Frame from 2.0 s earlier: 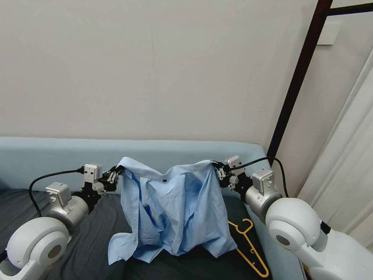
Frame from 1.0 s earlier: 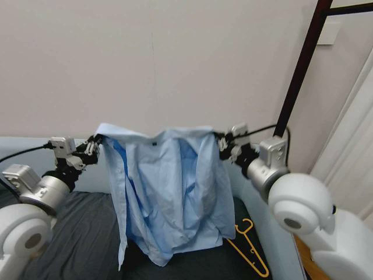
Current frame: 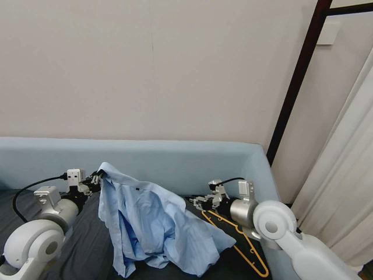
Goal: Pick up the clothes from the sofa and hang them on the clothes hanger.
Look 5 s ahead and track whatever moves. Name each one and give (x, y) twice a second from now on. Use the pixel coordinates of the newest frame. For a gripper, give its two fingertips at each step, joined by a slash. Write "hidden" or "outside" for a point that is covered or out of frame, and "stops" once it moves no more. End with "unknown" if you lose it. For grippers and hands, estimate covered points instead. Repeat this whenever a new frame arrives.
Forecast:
yellow clothes hanger: (239, 240) (239, 240) (239, 240) (239, 240) (239, 240) (238, 240) (221, 226) (200, 209) (188, 202) (169, 198) (172, 190)
robot's left gripper: (102, 169)/(102, 169) (103, 167)/(103, 167) (103, 165)/(103, 165) (102, 164)/(102, 164) (102, 163)/(102, 163) (102, 164)/(102, 164) (103, 161)/(103, 161) (101, 154)/(101, 154) (106, 155)/(106, 155) (115, 162)/(115, 162) (115, 162)/(116, 162)
robot's right gripper: (195, 196)/(189, 197) (240, 221)/(223, 225) (249, 229)/(232, 236) (254, 233)/(238, 239) (253, 241)/(243, 244) (248, 242)/(247, 243) (248, 205)/(247, 206) (228, 203)/(227, 204) (212, 200)/(212, 201) (192, 198)/(191, 199) (191, 186)/(190, 186)

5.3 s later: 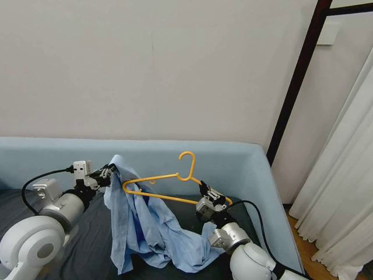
light blue shirt: (158, 222) (156, 223) (154, 224) (152, 226) (147, 221) (142, 215) (143, 204) (152, 199) (151, 203) (141, 209) (137, 213)
yellow clothes hanger: (178, 184) (179, 180) (172, 181) (165, 186) (160, 180) (155, 170) (160, 155) (171, 147) (167, 149) (154, 156) (150, 162)
robot's left gripper: (114, 163)/(114, 163) (120, 166)/(120, 166) (129, 178)/(129, 178) (133, 173)/(133, 173) (145, 184)/(145, 184) (142, 184)/(142, 184) (131, 168)/(139, 169) (127, 144)/(148, 162) (121, 131)/(134, 156) (105, 144)/(112, 165) (111, 164)/(115, 181)
robot's right gripper: (203, 184)/(202, 184) (202, 183)/(201, 183) (197, 176)/(196, 176) (187, 187)/(186, 188) (175, 174)/(174, 175) (175, 174)/(174, 175) (185, 155)/(184, 155) (201, 146)/(200, 147) (194, 149)/(193, 150) (178, 151)/(177, 152) (172, 157)/(171, 158)

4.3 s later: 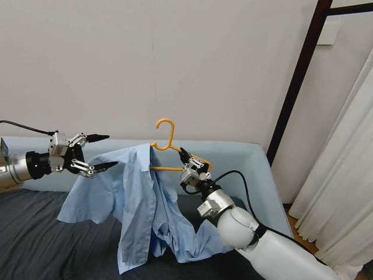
light blue shirt: (143, 207) (139, 211) (135, 216) (133, 219) (131, 218) (130, 214) (130, 213) (130, 213) (129, 213) (133, 211) (139, 209)
yellow clothes hanger: (156, 154) (151, 160) (147, 165) (143, 169) (137, 166) (127, 159) (123, 156) (122, 156) (122, 156) (125, 162) (131, 171)
robot's left gripper: (107, 139)/(115, 162) (108, 159)/(114, 179) (113, 174)/(115, 184) (114, 181)/(114, 182) (110, 180)/(110, 182) (102, 174)/(102, 175) (100, 175)/(100, 175) (99, 174)/(99, 175) (99, 174)/(99, 174) (99, 175)/(99, 176) (106, 178)/(106, 178)
robot's right gripper: (181, 151)/(180, 152) (174, 156)/(173, 157) (170, 157)/(169, 158) (165, 157)/(164, 157) (168, 158)/(163, 163) (182, 184)/(166, 195) (191, 213)/(178, 223) (184, 217)/(175, 226) (180, 220)/(177, 223) (185, 201)/(185, 201) (199, 169)/(199, 169)

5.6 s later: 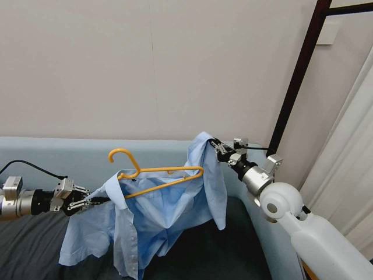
light blue shirt: (146, 205) (148, 203) (151, 201) (149, 199) (147, 196) (147, 201) (149, 205) (150, 205) (150, 204) (148, 203) (146, 202)
yellow clothes hanger: (139, 183) (136, 177) (132, 171) (134, 164) (137, 156) (143, 159) (149, 164) (151, 164) (151, 162) (149, 161) (144, 159)
robot's left gripper: (109, 197)/(109, 198) (101, 198)/(101, 198) (100, 190)/(101, 190) (114, 170)/(114, 171) (113, 167)/(114, 168) (117, 178)/(118, 178) (125, 180)/(125, 181) (125, 179)/(125, 180) (125, 178)/(126, 179) (122, 178)/(122, 178) (118, 174)/(118, 175)
robot's right gripper: (209, 136)/(209, 136) (209, 124)/(209, 124) (200, 125)/(200, 125) (177, 180)/(176, 181) (201, 196)/(191, 206) (198, 158)/(175, 176) (173, 151)/(153, 170) (175, 149)/(167, 156) (169, 156)/(169, 156) (159, 152)/(159, 152) (145, 164)/(138, 169)

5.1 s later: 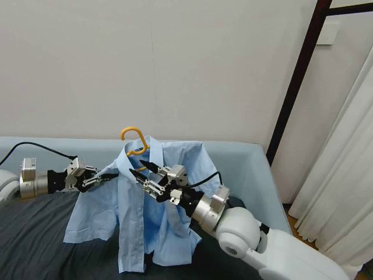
light blue shirt: (145, 202) (137, 206) (138, 213) (139, 213) (142, 216) (152, 208) (165, 192) (172, 170) (185, 166) (188, 168) (189, 170)
yellow clothes hanger: (143, 159) (138, 165) (139, 177) (140, 178) (143, 181) (149, 167) (157, 141) (166, 108) (180, 106) (181, 110) (177, 114)
robot's left gripper: (115, 174)/(115, 174) (104, 176)/(104, 177) (109, 188)/(109, 188) (111, 186)/(111, 187) (114, 187)/(114, 188) (115, 175)/(115, 182) (99, 118)/(105, 140) (117, 130)/(129, 150) (127, 133)/(149, 140) (157, 155)/(177, 167) (163, 156)/(183, 166)
robot's right gripper: (142, 159)/(132, 169) (185, 141)/(170, 164) (175, 164)/(165, 187) (170, 174)/(165, 190) (166, 182)/(165, 185) (169, 174)/(168, 176) (175, 140)/(174, 141) (187, 111)/(186, 111) (196, 115)/(195, 116) (201, 113)/(199, 114) (199, 119)/(197, 120)

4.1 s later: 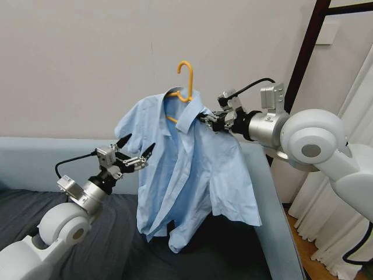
light blue shirt: (188, 166) (189, 168) (190, 170) (191, 173) (189, 172) (188, 171) (180, 165) (184, 161) (188, 166) (187, 170) (189, 175)
yellow clothes hanger: (183, 107) (180, 111) (177, 115) (174, 119) (174, 117) (174, 116) (170, 102) (175, 90) (175, 100) (174, 108) (174, 114)
robot's left gripper: (132, 136)/(153, 145) (158, 158)/(178, 170) (164, 155)/(184, 164) (183, 152)/(191, 155) (175, 146)/(175, 146) (168, 135)/(168, 135) (170, 142)/(172, 143) (155, 137)/(169, 143) (149, 130)/(168, 135) (155, 128)/(164, 130) (155, 121)/(155, 121)
robot's right gripper: (200, 114)/(198, 114) (202, 115)/(200, 116) (197, 120)/(195, 121) (190, 126)/(188, 127) (192, 126)/(191, 127) (189, 123)/(187, 124) (185, 111)/(184, 112) (195, 89)/(193, 90) (191, 114)/(189, 115) (189, 116)/(187, 116) (191, 122)/(190, 123)

